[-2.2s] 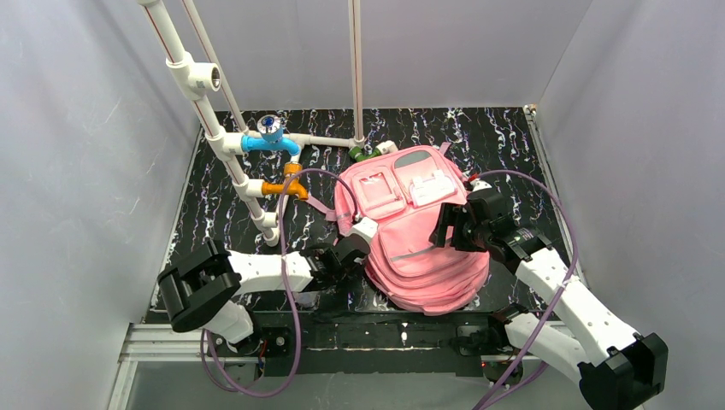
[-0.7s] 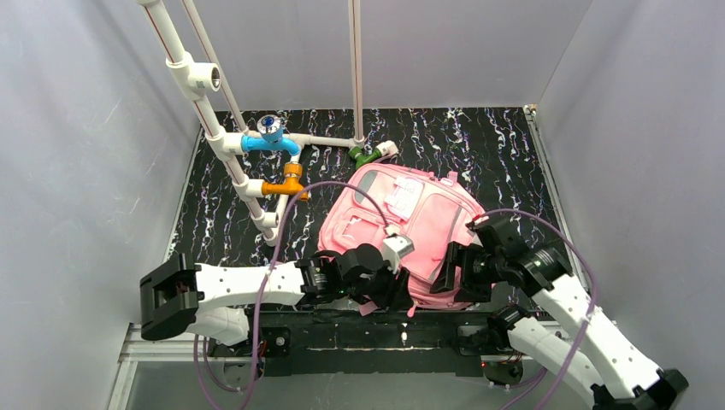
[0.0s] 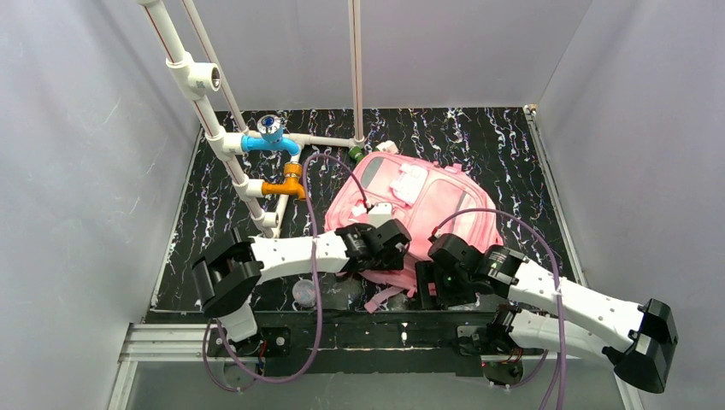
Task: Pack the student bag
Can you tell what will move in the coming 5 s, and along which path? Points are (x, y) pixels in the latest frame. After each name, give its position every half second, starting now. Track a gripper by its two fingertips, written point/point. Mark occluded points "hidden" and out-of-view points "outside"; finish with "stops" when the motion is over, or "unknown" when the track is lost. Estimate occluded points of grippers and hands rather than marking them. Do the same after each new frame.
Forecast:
pink backpack: (412, 222) (415, 206) (419, 199) (421, 200) (420, 198) stops
robot's left gripper: (378, 259)/(395, 259) (379, 232)/(396, 231) (378, 233)/(395, 233) (379, 229)/(398, 229) (374, 224)/(393, 226) (366, 221)/(385, 222) (366, 222)/(385, 224) (366, 223)/(386, 224) (369, 222)/(388, 223) (369, 230)/(397, 235) (369, 259)/(391, 245)
robot's right gripper: (417, 306)/(447, 303) (402, 264)/(425, 271) (406, 260)/(413, 265) (417, 272)/(419, 272) (438, 274)/(449, 275) (395, 272)/(417, 272) (387, 259)/(403, 265) (394, 259)/(404, 263) (413, 256)/(415, 259) stops

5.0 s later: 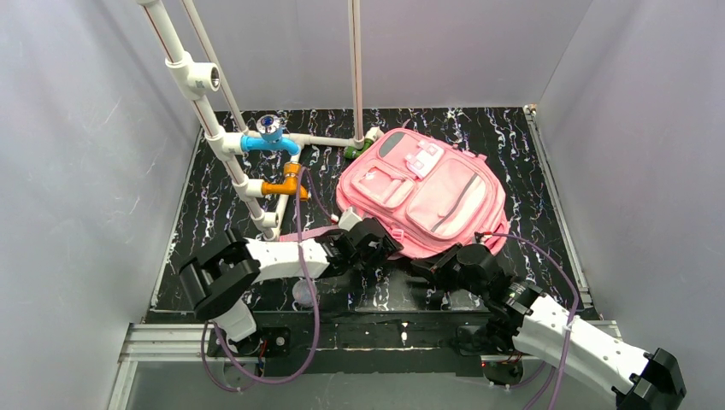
pink backpack: (423, 194) (419, 199) (415, 205) (411, 211) stops
robot's left gripper: (386, 257)/(399, 246) (396, 245)/(396, 245) (381, 244)/(381, 244) (364, 243)/(364, 243) stops
robot's right gripper: (414, 263)/(415, 266) (440, 262)/(442, 264) (445, 263)/(461, 270) (398, 293)/(423, 282) (383, 277)/(392, 271) (385, 271)/(391, 267) (380, 273)/(388, 268) (379, 282)/(398, 266) (388, 288)/(398, 278) (387, 278)/(394, 272) (395, 278)/(399, 273)

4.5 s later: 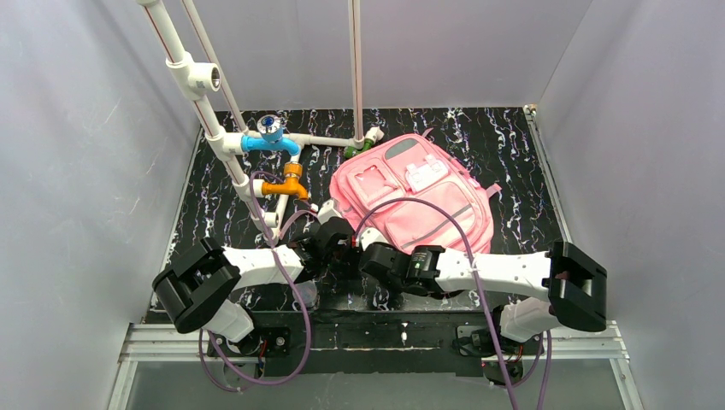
white pipe frame with colored taps: (258, 138) (258, 138) (258, 138) (258, 138) (259, 139) (265, 141) (273, 144) (267, 141) (253, 135) stops
robot's left gripper: (367, 245)/(367, 245) (367, 245)/(367, 245) (365, 245)/(365, 245) (368, 246)/(368, 246) (366, 260)/(378, 247) (378, 255)/(379, 254) (372, 252)/(372, 251) (363, 250)/(367, 242) (357, 240)/(374, 226) (367, 247)/(391, 242) (371, 264)/(391, 260)
robot's right gripper: (389, 281)/(396, 274) (393, 277)/(398, 272) (398, 275)/(398, 275) (406, 278)/(406, 278) (398, 274)/(398, 274) (392, 265)/(392, 265) (390, 262)/(390, 262) (386, 258)/(386, 258) (386, 257)/(386, 257) (394, 256)/(394, 256) (409, 261)/(409, 261)

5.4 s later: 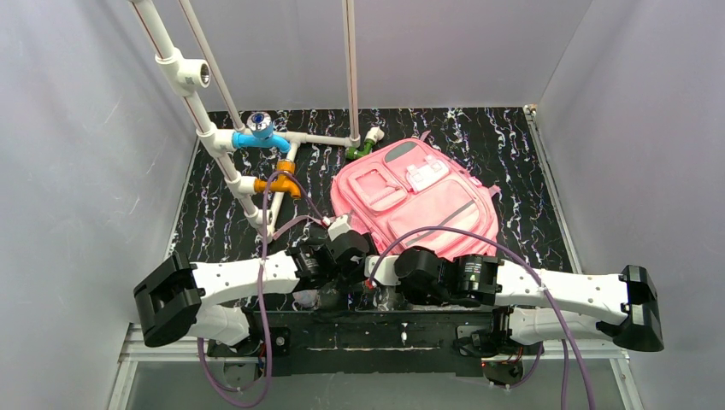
pink backpack: (413, 211) (413, 211) (413, 211) (413, 211) (413, 211) (412, 211) (406, 214) (404, 216) (407, 220) (403, 217) (399, 212)
robot's left gripper: (365, 275)/(385, 267) (371, 277)/(385, 258) (379, 263)/(393, 245) (394, 272)/(405, 259) (372, 279)/(383, 259) (383, 261)/(385, 256) (366, 252)/(366, 252) (363, 258)/(363, 258) (351, 266)/(358, 248) (377, 267)/(391, 279) (428, 244)/(446, 270)
robot's right gripper: (409, 261)/(409, 261) (405, 262)/(405, 262) (403, 262)/(403, 262) (415, 264)/(415, 264) (402, 265)/(402, 265) (396, 267)/(396, 267) (422, 267)/(422, 267) (478, 257)/(478, 257) (469, 245)/(469, 244) (460, 240)/(460, 240) (447, 236)/(447, 236)

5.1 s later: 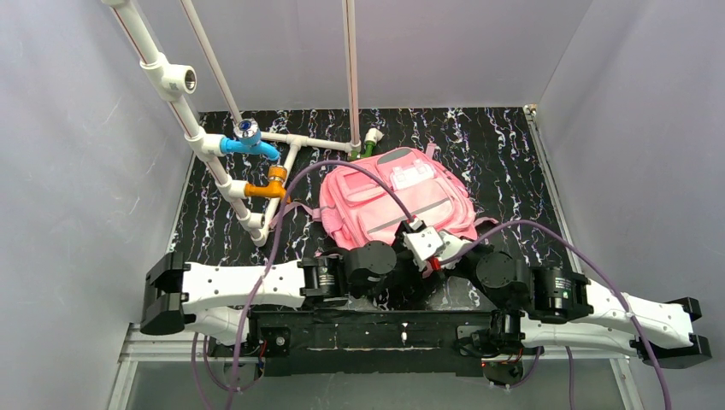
pink backpack: (398, 211) (393, 210) (389, 210) (384, 210) (381, 210) (378, 213) (377, 215) stops
robot's left gripper: (428, 245)/(446, 271) (407, 233)/(428, 261) (411, 224)/(432, 251) (431, 239)/(431, 239) (395, 229)/(395, 229) (395, 235)/(395, 235) (384, 240)/(384, 240) (380, 243)/(380, 243) stops
robot's right gripper: (447, 236)/(447, 236) (448, 234)/(448, 234) (447, 235)/(447, 235) (444, 233)/(444, 233) (484, 225)/(484, 225) (398, 241)/(432, 218) (389, 230)/(411, 212) (376, 242)/(382, 223) (373, 238)/(384, 217) (377, 233)/(395, 223) (373, 239)/(385, 230)

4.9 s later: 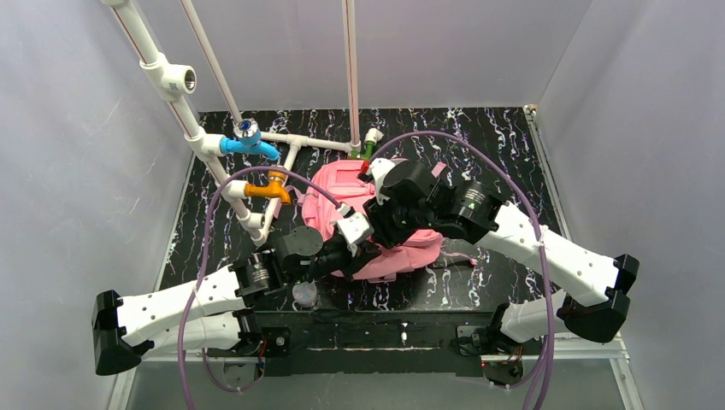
pink backpack: (374, 219) (373, 218) (373, 217) (370, 216) (366, 215) (362, 216) (358, 217) stops
robot's left gripper: (380, 248)/(380, 248) (380, 248)/(380, 248) (379, 241)/(379, 241) (367, 218)/(367, 218) (370, 219)/(370, 219) (370, 221)/(370, 221) (364, 221)/(365, 221) (362, 222)/(362, 222) (361, 220)/(361, 220) (344, 205)/(344, 205) (347, 209)/(347, 209)
robot's right gripper: (372, 240)/(382, 232) (378, 243)/(387, 235) (384, 230)/(385, 230) (455, 202)/(455, 202) (399, 219)/(415, 211) (391, 239)/(409, 235) (396, 224)/(412, 226) (388, 218)/(399, 219) (389, 214)/(394, 215) (427, 217)/(427, 217) (377, 210)/(383, 209)

